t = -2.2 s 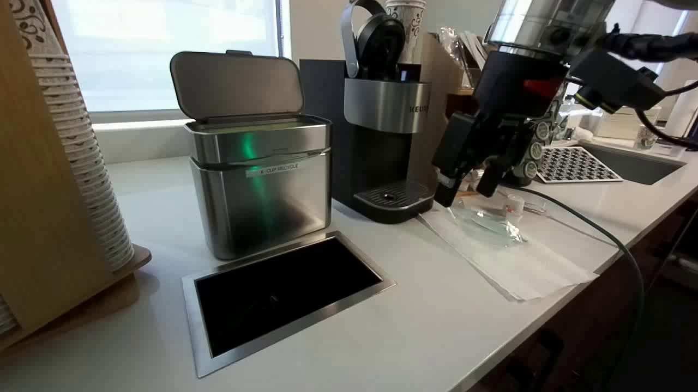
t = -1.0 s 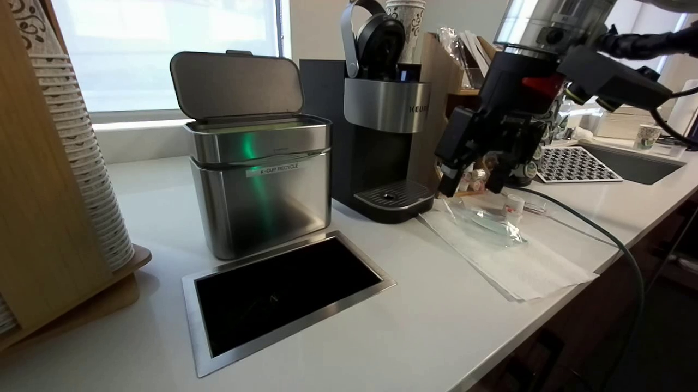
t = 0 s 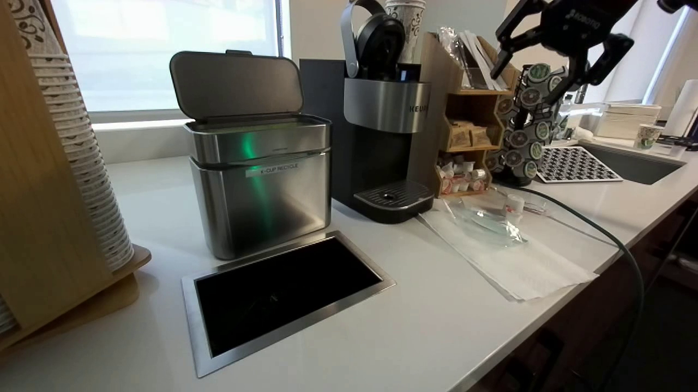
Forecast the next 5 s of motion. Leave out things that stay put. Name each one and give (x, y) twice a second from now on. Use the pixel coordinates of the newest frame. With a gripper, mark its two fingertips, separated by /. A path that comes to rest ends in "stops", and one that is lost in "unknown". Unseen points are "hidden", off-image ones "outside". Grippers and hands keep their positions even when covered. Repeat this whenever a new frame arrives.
gripper: (546, 103)/(495, 80) (560, 41)/(513, 15) (551, 17)/outside (552, 17)/outside outside outside outside (473, 1)/outside (455, 11)/outside (438, 19)/(415, 3) (429, 15)/(424, 12)

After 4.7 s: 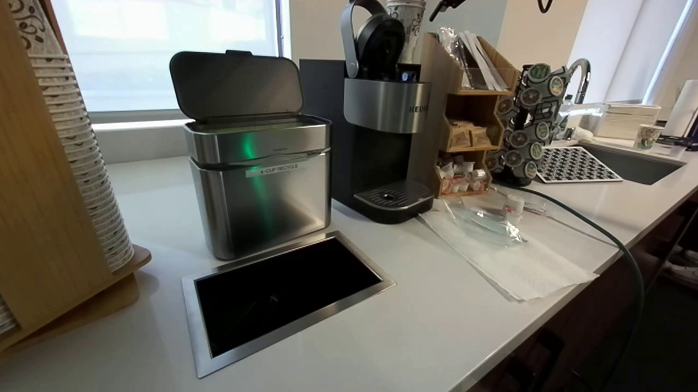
patterned paper cup: (404, 33) (406, 25) (426, 22) (456, 38) (484, 56) (489, 94) (492, 128) (472, 145) (462, 151) (453, 154) (445, 154)
gripper: (432, 20)/(417, 10) (432, 11)/(430, 10) (454, 3)/(452, 2) (495, 8)/(492, 7) (517, 43)/(515, 42) (530, 87)/(527, 86) (518, 115)/(516, 114) (499, 131)/(496, 130) (485, 137)/(483, 137) (476, 140)/(474, 140) (464, 140)/(462, 140)

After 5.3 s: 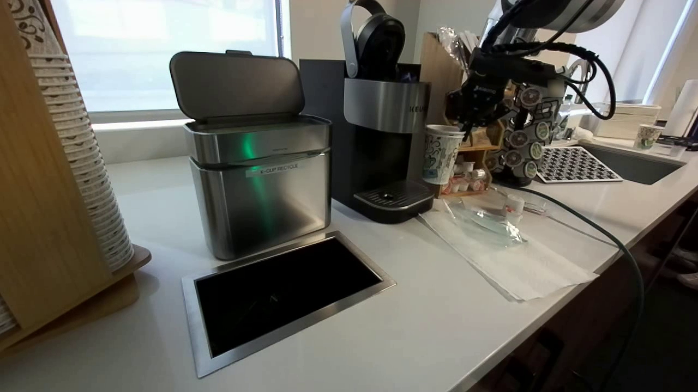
patterned paper cup: (442, 154) (434, 159) (424, 164) stops
gripper: (463, 140)/(461, 139) (455, 147)/(453, 146) (443, 150)/(441, 150) (440, 150)/(438, 150) (446, 150)/(433, 148) (454, 140)/(422, 132) (460, 133)/(425, 124) (455, 133)/(440, 129) (467, 128)/(466, 128) (474, 139)/(473, 138) (475, 140)/(475, 140)

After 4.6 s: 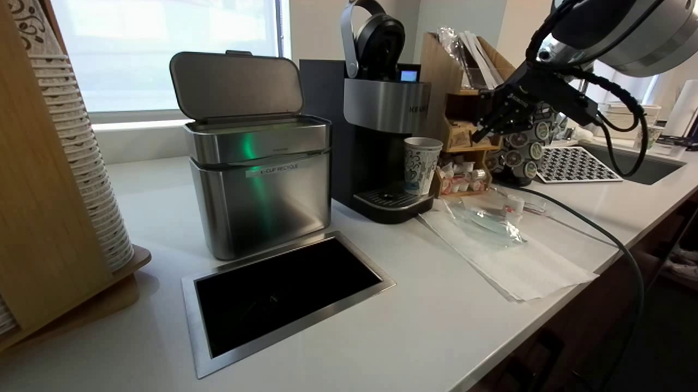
patterned paper cup: (421, 166) (421, 166) (421, 166) (421, 166) (422, 166) (418, 165) (415, 165) (412, 165) stops
gripper: (474, 140)/(474, 140) (476, 141)/(475, 141) (465, 147)/(464, 147) (448, 150)/(448, 150) (443, 154)/(443, 154) (432, 153)/(432, 153) (431, 155)/(431, 155) (432, 172)/(432, 172) (427, 180)/(427, 179) stops

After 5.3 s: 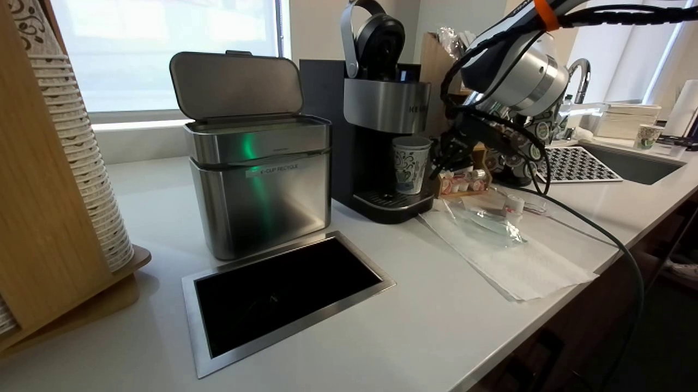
patterned paper cup: (410, 164) (408, 164) (402, 164) (400, 166) (397, 167) stops
gripper: (431, 178)/(431, 178) (424, 173)/(424, 173) (419, 181)/(419, 181) (416, 187)/(416, 187) (412, 184)/(411, 184) (410, 186)/(410, 186) (409, 188)/(409, 188) (408, 188)/(407, 188) (409, 187)/(408, 187) (418, 187)/(418, 187) (435, 184)/(434, 184)

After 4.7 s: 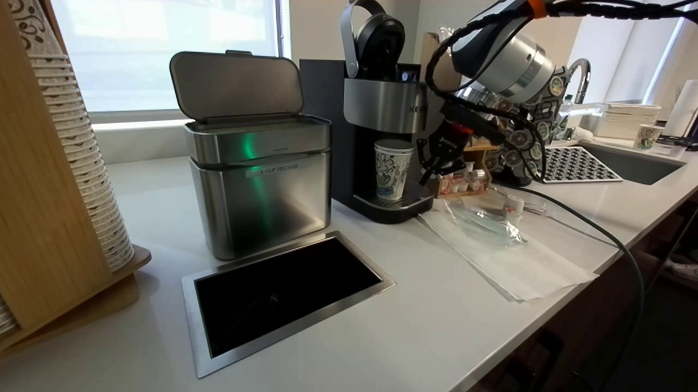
gripper: (423, 185)/(422, 185) (442, 184)/(442, 184) (481, 186)/(480, 186) (541, 175)/(518, 171) (602, 144)/(553, 133) (638, 113)/(590, 99) (637, 113)/(589, 98) (644, 78)/(597, 66) (632, 50)/(588, 42) (625, 67)/(584, 61) (620, 66)/(580, 59)

